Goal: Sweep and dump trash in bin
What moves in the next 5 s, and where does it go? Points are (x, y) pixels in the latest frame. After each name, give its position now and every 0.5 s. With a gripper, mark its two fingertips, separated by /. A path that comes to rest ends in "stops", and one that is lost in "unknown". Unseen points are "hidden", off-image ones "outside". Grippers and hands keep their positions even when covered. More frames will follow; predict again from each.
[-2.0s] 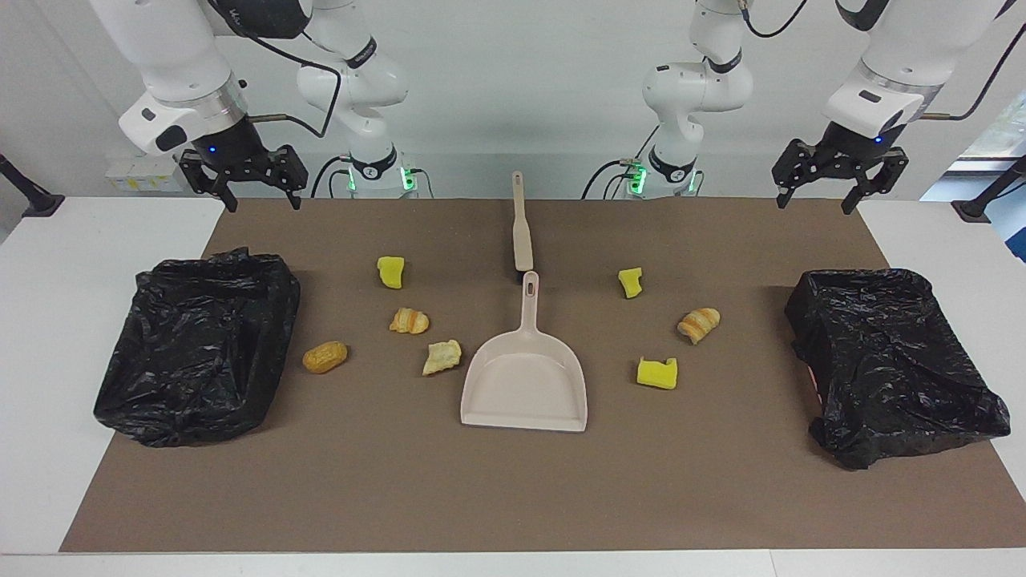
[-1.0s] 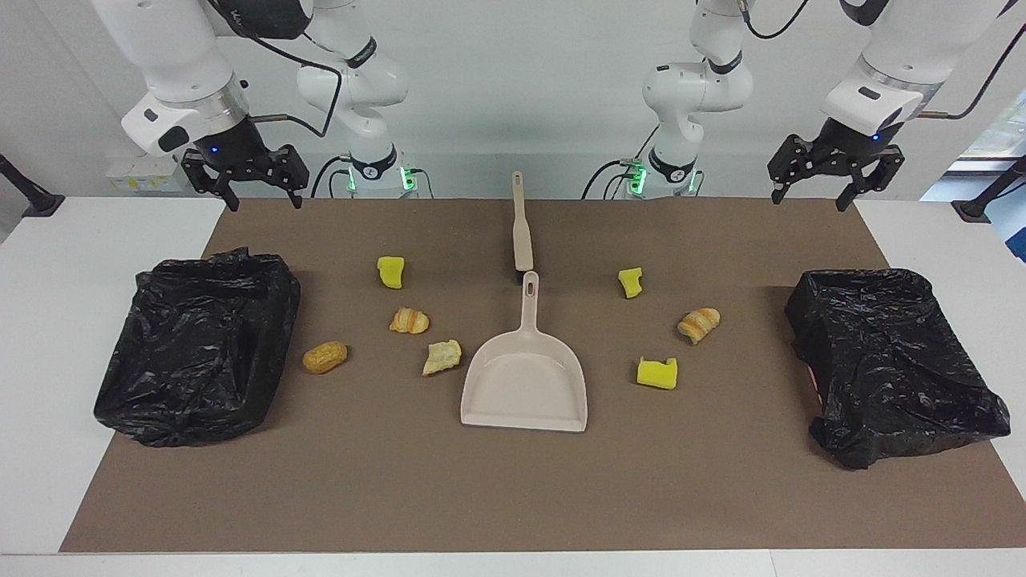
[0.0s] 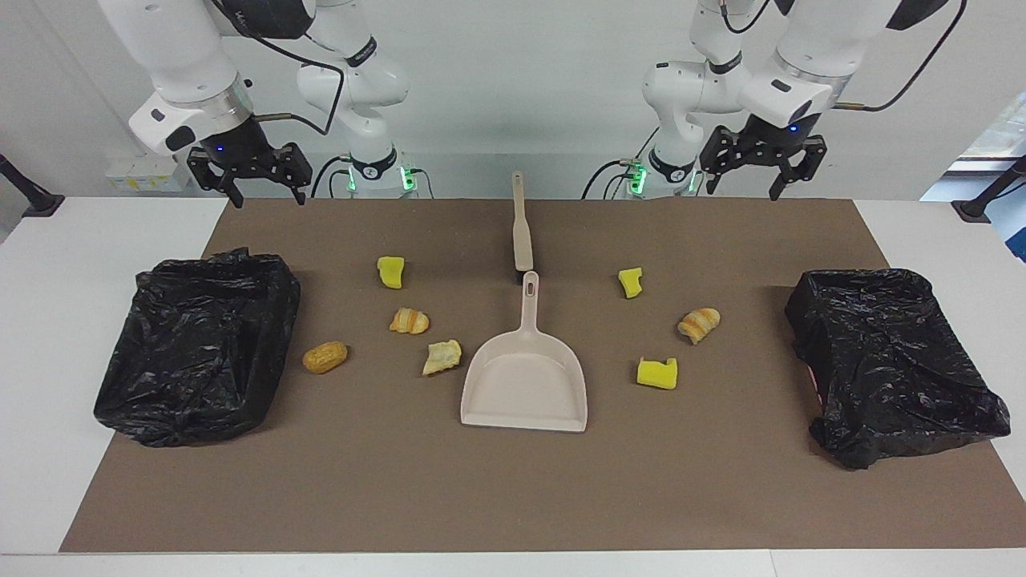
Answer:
beige hand brush: (521, 229) (521, 229) (521, 229) (521, 229) (521, 229) (521, 229) (523, 235) (592, 257) (678, 288) (749, 315) (770, 320)
robot's left gripper: (719, 191)/(777, 196) (640, 171)/(693, 182) (550, 185)/(595, 192) (509, 196)/(547, 201) (503, 195)/(539, 198) (504, 201)/(530, 203) (515, 207)/(526, 208) (574, 219)/(586, 218) (657, 245)/(669, 244) (728, 270)/(741, 268) (748, 277)/(761, 275)
robot's right gripper: (242, 204)/(300, 201) (247, 203)/(304, 200) (289, 238)/(343, 235) (324, 271)/(376, 268) (365, 281)/(416, 278) (400, 299)/(449, 296) (427, 308)/(472, 307) (461, 314)/(504, 314) (505, 306)/(543, 307) (512, 300)/(540, 300) (512, 302)/(534, 303)

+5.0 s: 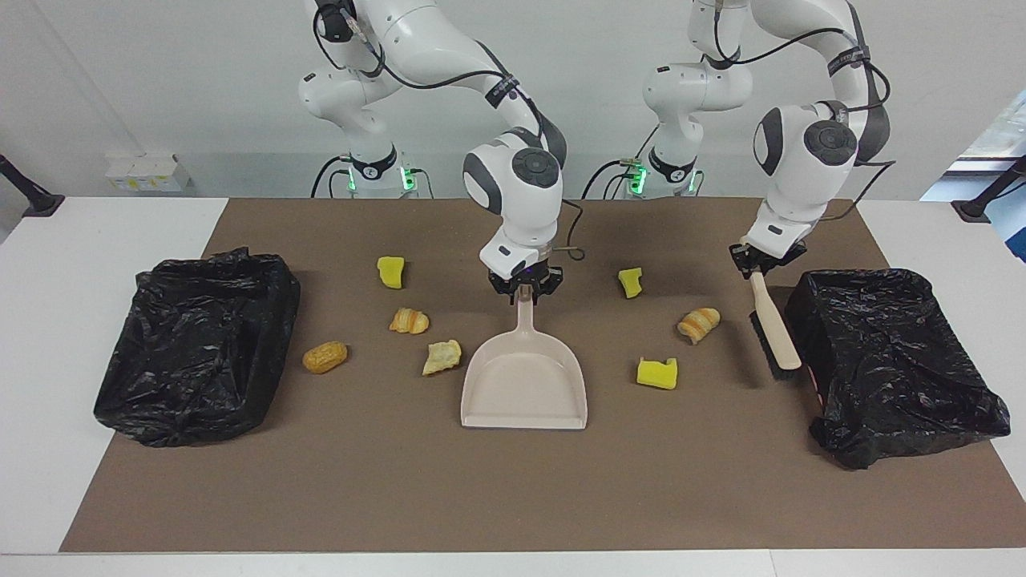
beige dustpan: (524, 369) (528, 366) (532, 363) (531, 361) (550, 348) (552, 322) (541, 308) (532, 307) stops
beige hand brush: (771, 321) (727, 311) (684, 301) (663, 294) (683, 313) (703, 370) (707, 396) (691, 372) (668, 328) (656, 298) (685, 281)
large yellow sponge piece: (656, 373) (656, 373) (656, 373) (656, 373) (656, 373) (656, 373) (656, 373) (651, 366) (627, 338) (609, 326) (608, 325)
striped croissant: (697, 324) (675, 318) (652, 312) (635, 306) stops
robot's left gripper: (748, 277)/(761, 275) (728, 277)/(740, 277) (690, 263)/(702, 265) (668, 251)/(679, 254) (696, 268)/(708, 273) (726, 330)/(739, 336) (729, 356)/(742, 363) (718, 337)/(729, 344) (700, 296)/(709, 304) (681, 263)/(691, 270) (689, 236)/(702, 239)
robot's right gripper: (512, 302)/(535, 303) (520, 301)/(534, 300) (510, 291)/(524, 289) (498, 291)/(513, 289) (494, 290)/(506, 283) (485, 284)/(491, 274) (473, 296)/(475, 284) (466, 300)/(466, 289) stops

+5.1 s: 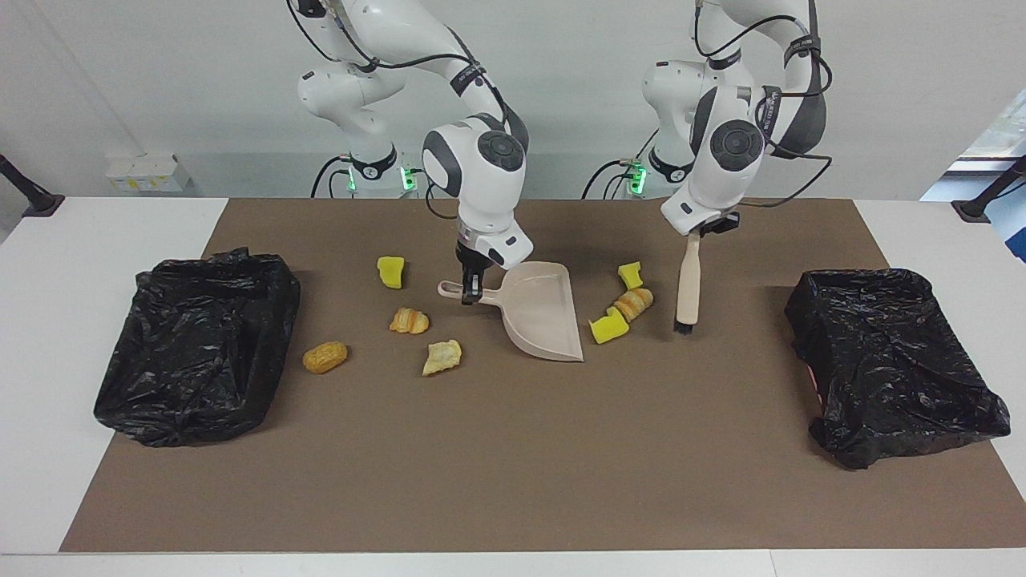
beige dustpan: (531, 308) (531, 308) (532, 308) (535, 309) (535, 309) (535, 309) (535, 309) (535, 309) (526, 312) (489, 316) (403, 308)
beige hand brush: (689, 279) (680, 270) (611, 278) (562, 268) (586, 269) (620, 296) (617, 310) (582, 290) (590, 275) (591, 250) (560, 228)
small yellow-green sponge piece: (630, 274) (630, 274) (593, 270) (576, 263) (555, 284) (553, 285) (553, 285) (552, 284) (542, 286) (509, 288) (431, 281)
large yellow sponge piece: (608, 325) (608, 325) (596, 341) (590, 340) (590, 340) (589, 339) (587, 338) (545, 320) (534, 325) (498, 329) (416, 323)
striped croissant: (632, 303) (632, 303) (593, 313) (545, 313) (545, 308) (545, 308) (545, 308) (533, 300) (523, 302) (489, 305) (407, 297)
robot's left gripper: (688, 234)/(701, 235) (660, 230)/(671, 227) (594, 244)/(605, 243) (558, 228)/(569, 230) (571, 225)/(583, 226) (618, 263)/(629, 263) (615, 269)/(626, 271) (579, 252)/(590, 255) (590, 232)/(602, 233) (579, 210)/(590, 210) (546, 191)/(557, 191)
robot's right gripper: (467, 304)/(467, 292) (467, 304)/(467, 292) (469, 304)/(468, 293) (471, 307)/(470, 295) (471, 307)/(471, 295) (471, 307)/(470, 295) (471, 307)/(470, 295) (471, 307)/(470, 296) (470, 308)/(469, 296) (422, 312)/(423, 300) (321, 310)/(322, 296)

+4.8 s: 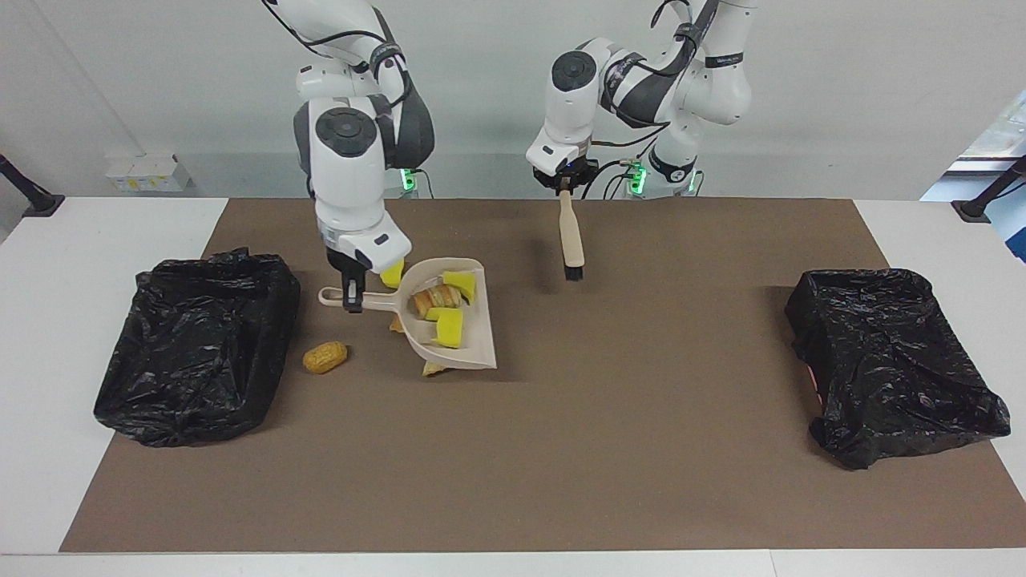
beige dustpan: (434, 311) (339, 303) (239, 299) (169, 293) (117, 299) (113, 292) (145, 289) (182, 291) (257, 310) (344, 332) (432, 354)
beige hand brush: (569, 231) (540, 222) (534, 223) stops
small yellow-green sponge piece: (459, 284) (372, 276) (283, 275) (222, 273) (209, 309) (239, 309) (232, 317) (226, 324) (218, 319) stops
large yellow sponge piece: (446, 325) (355, 318) (257, 313) (188, 309) (157, 328) (197, 348) (180, 359) (167, 368) stops
striped croissant: (436, 300) (345, 292) (251, 287) (187, 281) (172, 298) (218, 314) hidden hidden (199, 341) stops
robot's left gripper: (556, 194)/(567, 193) (527, 188)/(538, 187) (521, 185)/(531, 184) (515, 197)/(525, 196) (522, 195)/(533, 195) (522, 193)/(532, 192) (527, 192)/(537, 191) (526, 195)/(544, 195) (541, 219)/(578, 221) (600, 235)/(647, 240) (674, 207)/(728, 213)
robot's right gripper: (353, 311)/(354, 297) (247, 304)/(249, 290) (130, 287)/(136, 273) (59, 272)/(67, 258) (5, 249)/(19, 236) (3, 237)/(17, 223) (15, 228)/(28, 215) (73, 244)/(86, 231) (158, 258)/(172, 246) (286, 264)/(303, 256) (401, 278)/(417, 275)

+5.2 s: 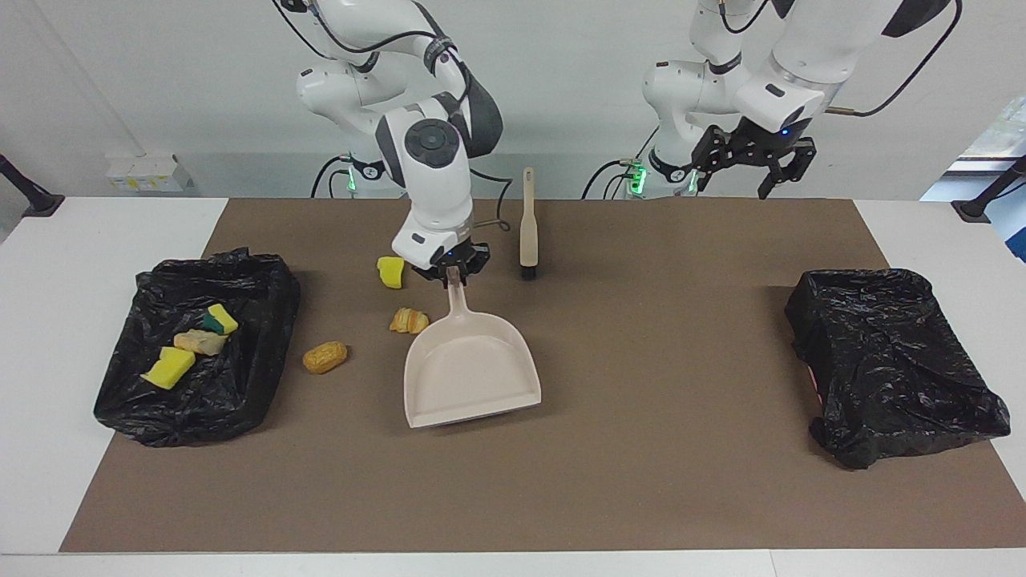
beige dustpan: (470, 362) (528, 367) stops
beige hand brush: (529, 229) hidden hidden (529, 229) (529, 229) (529, 229) (529, 229) (529, 229) (523, 228) (507, 225) (451, 234)
robot's left gripper: (704, 188)/(760, 195) (730, 181)/(788, 188) (736, 178)/(794, 186) (736, 178)/(794, 186) (734, 180)/(793, 187) (675, 216)/(732, 229) (595, 240)/(645, 254) (537, 262)/(583, 271) (516, 291)/(561, 297) (514, 309)/(554, 312) (521, 312)/(549, 314)
robot's right gripper: (444, 285)/(459, 283) (517, 301)/(531, 301) (510, 302)/(547, 301) (519, 253)/(562, 253) (516, 207)/(555, 208) (513, 196)/(550, 197) (513, 196)/(545, 197) (516, 199)/(539, 200) (522, 200)/(532, 201) (508, 196)/(518, 198) (460, 192)/(471, 195)

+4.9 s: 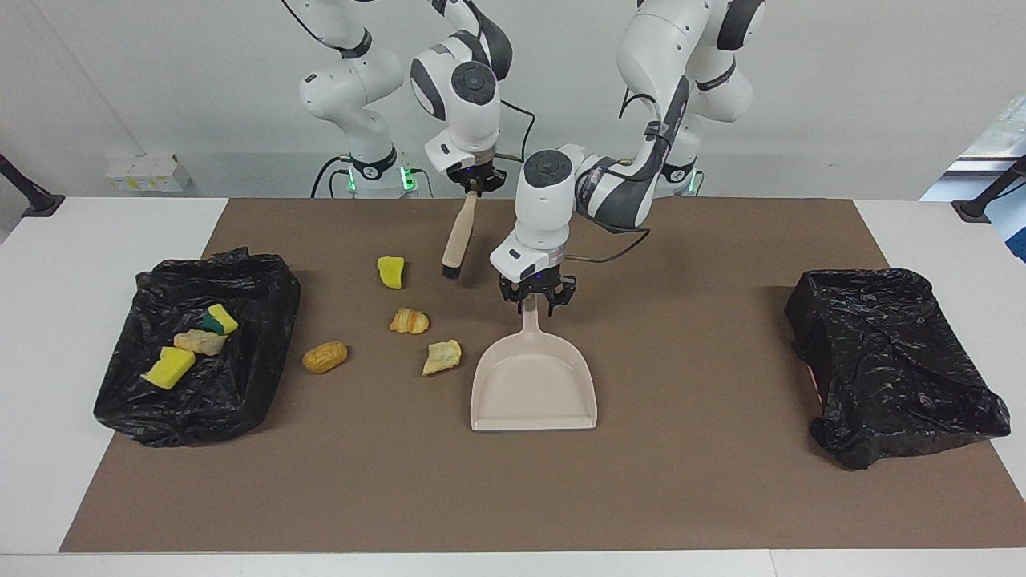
beige dustpan: (534, 372) (531, 372) (539, 372) (537, 354) (530, 337) (519, 325) (514, 316) stops
beige hand brush: (462, 231) (398, 250) (344, 289) (315, 317) (342, 325) (390, 318) (355, 320) (298, 332) (319, 336) (392, 326) (452, 305)
oval golden bread roll: (324, 356) (324, 356) (324, 356) (320, 356) (328, 355) (330, 354) (330, 354) (332, 354) (347, 351) (422, 340) (491, 324)
small striped croissant piece: (409, 321) (409, 321) (409, 321) (409, 321) (411, 320) (420, 318) (428, 316) (428, 316) (428, 316) (437, 311) (470, 293)
pale bread chunk: (443, 356) (443, 356) (443, 356) (443, 356) (443, 356) (443, 356) (443, 356) (443, 356) (443, 356) (451, 355) (479, 354)
robot's left gripper: (521, 312)/(549, 314) (526, 314)/(544, 315) (540, 314)/(554, 317) (573, 291)/(585, 298) (578, 289)/(587, 299) (571, 285)/(578, 295) (567, 277)/(572, 288) stops
robot's right gripper: (470, 191)/(480, 194) (408, 208)/(419, 211) (343, 243)/(355, 246) (306, 281)/(318, 283) (330, 286)/(342, 287) (389, 279)/(400, 277) (340, 276)/(353, 277) (291, 288)/(304, 290) (311, 294)/(324, 295) (381, 290)/(393, 289) (448, 268)/(459, 266)

